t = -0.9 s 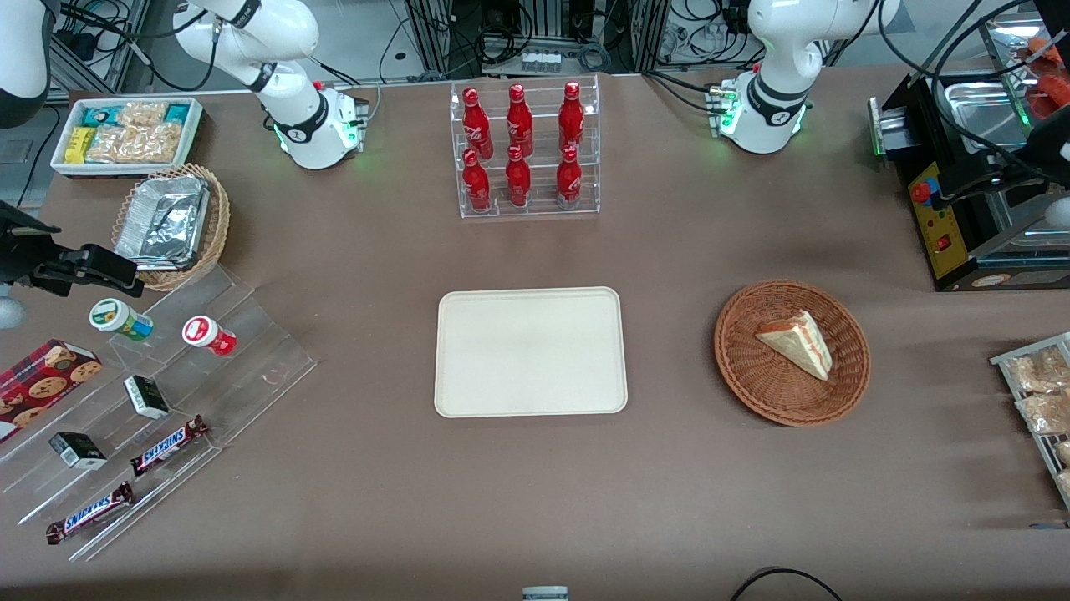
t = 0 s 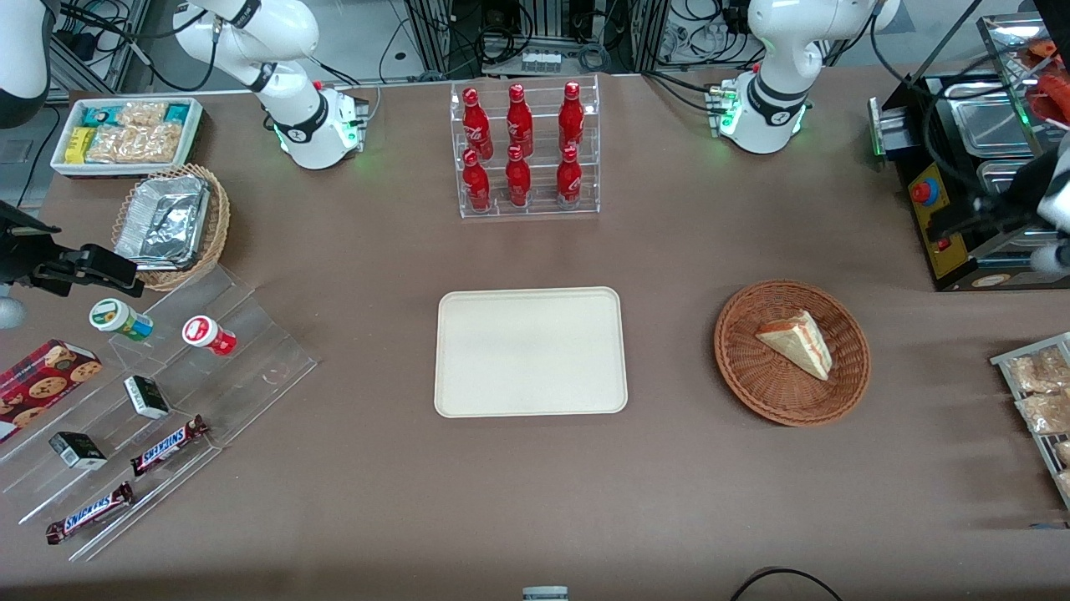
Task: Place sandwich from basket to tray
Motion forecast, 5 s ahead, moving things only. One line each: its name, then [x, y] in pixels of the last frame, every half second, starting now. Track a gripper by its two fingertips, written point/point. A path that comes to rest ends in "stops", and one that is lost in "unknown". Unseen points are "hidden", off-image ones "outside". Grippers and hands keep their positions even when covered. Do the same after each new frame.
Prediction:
triangular sandwich: [797, 342] [797, 342] [797, 342] [797, 342] [797, 342] [797, 342] [797, 342] [760, 331] [706, 325] [624, 335] [542, 346]
gripper: [930, 238]/[998, 228] [901, 317]/[954, 295] [850, 343]/[890, 313] [797, 339]/[829, 307] [795, 343]/[821, 308] [790, 349]/[814, 314] [795, 338]/[804, 325] [807, 311]/[813, 305] [689, 305]/[697, 301] [567, 308]/[575, 306] [528, 318]/[535, 317]

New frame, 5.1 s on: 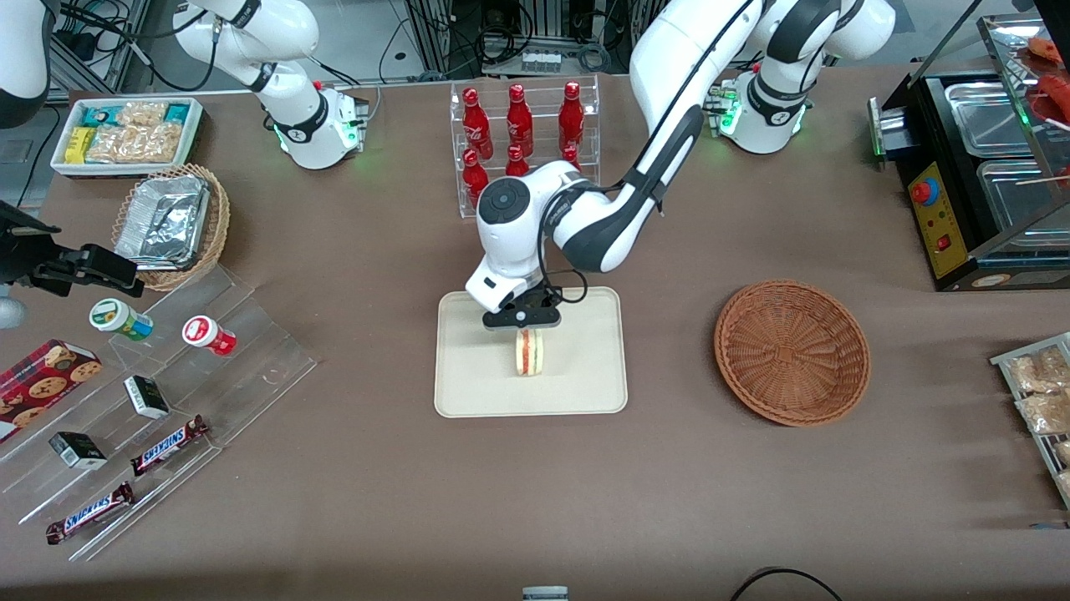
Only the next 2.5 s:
gripper: [527, 320]/[535, 319] [525, 329]/[532, 329] [513, 332]/[539, 330] [520, 325]/[571, 316] [675, 296]/[736, 275] [815, 257]/[883, 242]

